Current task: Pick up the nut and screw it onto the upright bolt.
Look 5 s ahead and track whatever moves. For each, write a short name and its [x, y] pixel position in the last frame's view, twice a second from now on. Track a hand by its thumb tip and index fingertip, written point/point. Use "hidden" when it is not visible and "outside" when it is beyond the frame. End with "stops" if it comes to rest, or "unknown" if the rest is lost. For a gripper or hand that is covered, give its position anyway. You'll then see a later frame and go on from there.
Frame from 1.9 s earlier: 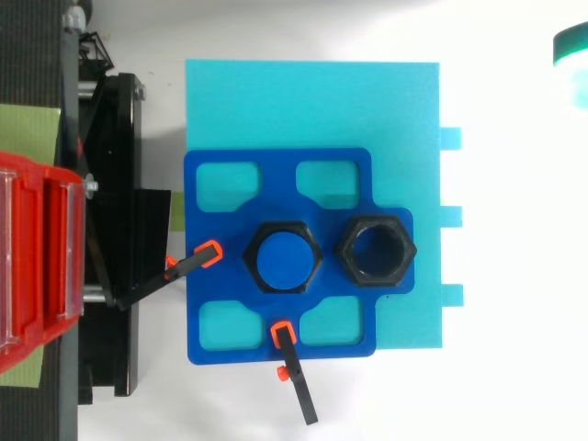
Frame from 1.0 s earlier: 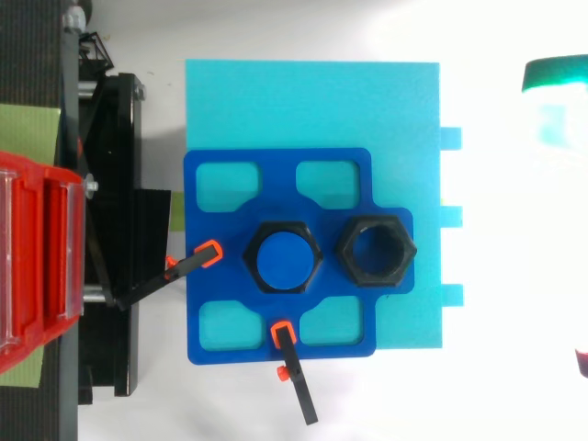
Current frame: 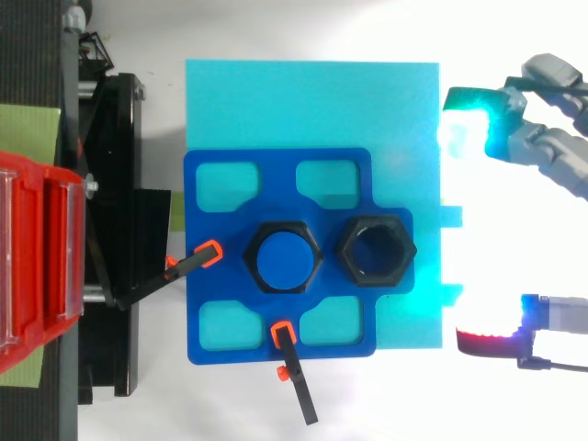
robot hand: [467, 300]/[449, 150] [444, 296]/[444, 147] [435, 295]/[436, 151] [429, 291]/[433, 151] [425, 302]/[435, 157] [417, 305]/[432, 161] [408, 305]/[421, 171] [404, 304]/[413, 178] [397, 306]/[407, 181] [390, 305]/[400, 180] [388, 304]/[398, 180]

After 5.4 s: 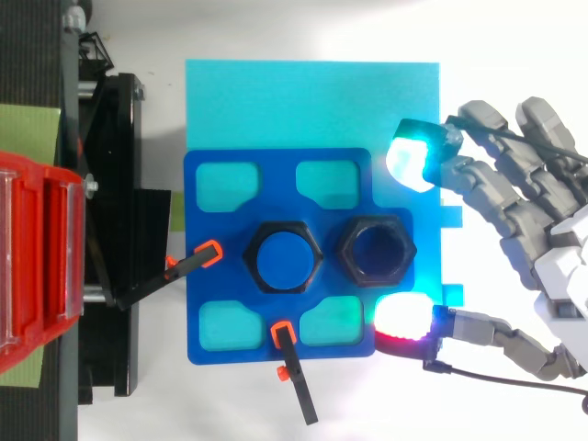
robot hand: [387, 303]/[397, 179] [385, 300]/[395, 178] [384, 299]/[394, 180] [383, 298]/[391, 186] [383, 298]/[392, 201] [381, 299]/[390, 210] [378, 302]/[385, 213] [375, 302]/[380, 214] [370, 300]/[373, 214] [366, 302]/[369, 215] [363, 301]/[365, 214]

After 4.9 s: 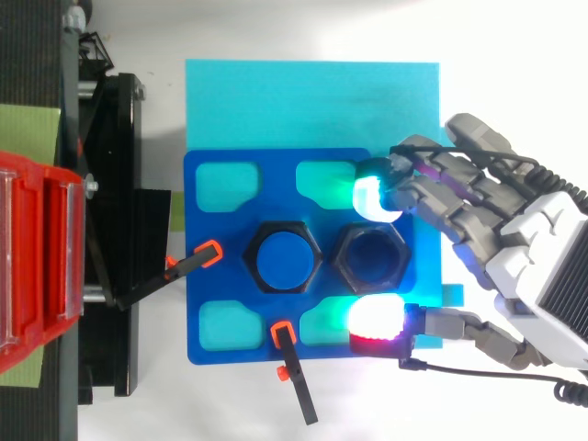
black hex nut: [371, 258] [386, 246] [407, 232] [437, 211] [457, 194] [371, 227] [299, 244] [294, 253] [295, 262] [297, 260] [286, 259]
robot hand: [363, 303]/[366, 216] [379, 292]/[379, 203] [400, 278]/[399, 188] [428, 259]/[427, 163] [448, 247]/[444, 138] [374, 287]/[350, 164] [307, 301]/[273, 183] [304, 307]/[269, 197] [307, 311]/[269, 210] [310, 309]/[273, 210] [298, 306]/[260, 208]

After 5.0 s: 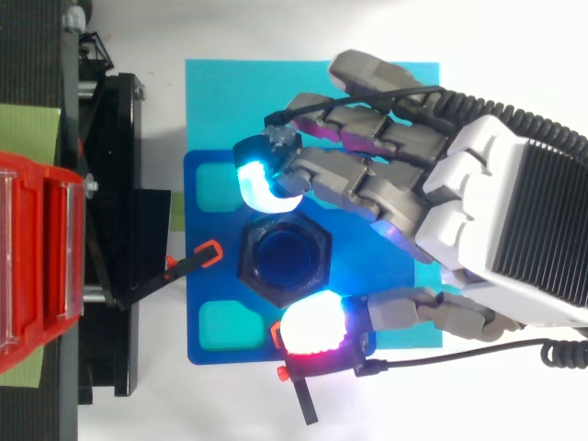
robot hand: [297, 306]/[259, 208] [298, 303]/[261, 206] [297, 304]/[261, 207] [294, 310]/[257, 212] [291, 310]/[255, 212] [292, 308]/[258, 210] [294, 307]/[262, 209] [296, 306]/[264, 209] [297, 304]/[266, 206] [297, 301]/[266, 198] [305, 292]/[269, 188]

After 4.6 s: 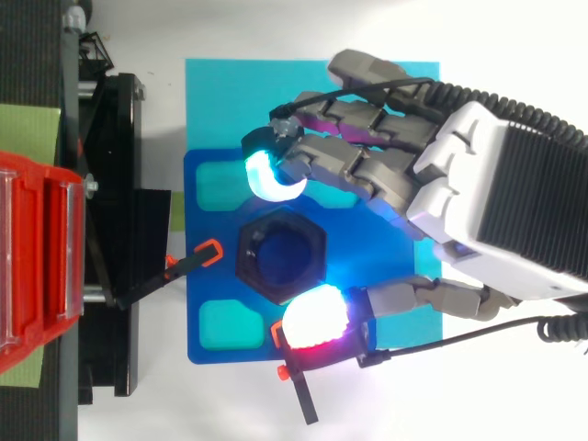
robot hand: [298, 300]/[266, 197] [307, 289]/[270, 186] [307, 289]/[270, 185] [307, 283]/[264, 167] [306, 277]/[258, 149] [307, 275]/[255, 137] [311, 278]/[258, 132] [313, 281]/[260, 128] [315, 281]/[259, 128] [316, 278]/[256, 129] [317, 277]/[255, 124]

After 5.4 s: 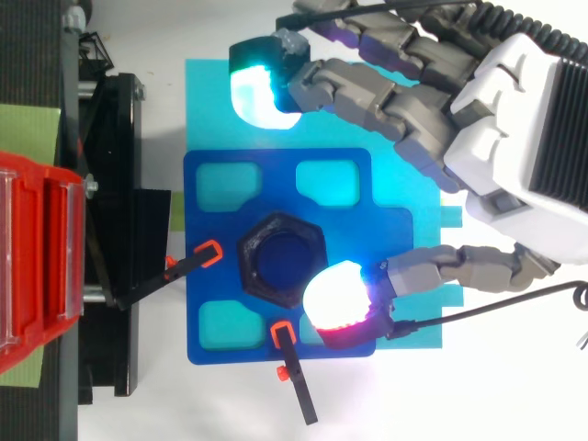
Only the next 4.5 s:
robot hand: [318, 278]/[253, 123] [317, 309]/[241, 135] [317, 346]/[226, 155] [304, 401]/[210, 193] [298, 421]/[209, 217] [296, 431]/[199, 255] [307, 403]/[196, 236] [313, 439]/[167, 311] [294, 439]/[155, 325] [300, 435]/[167, 308]

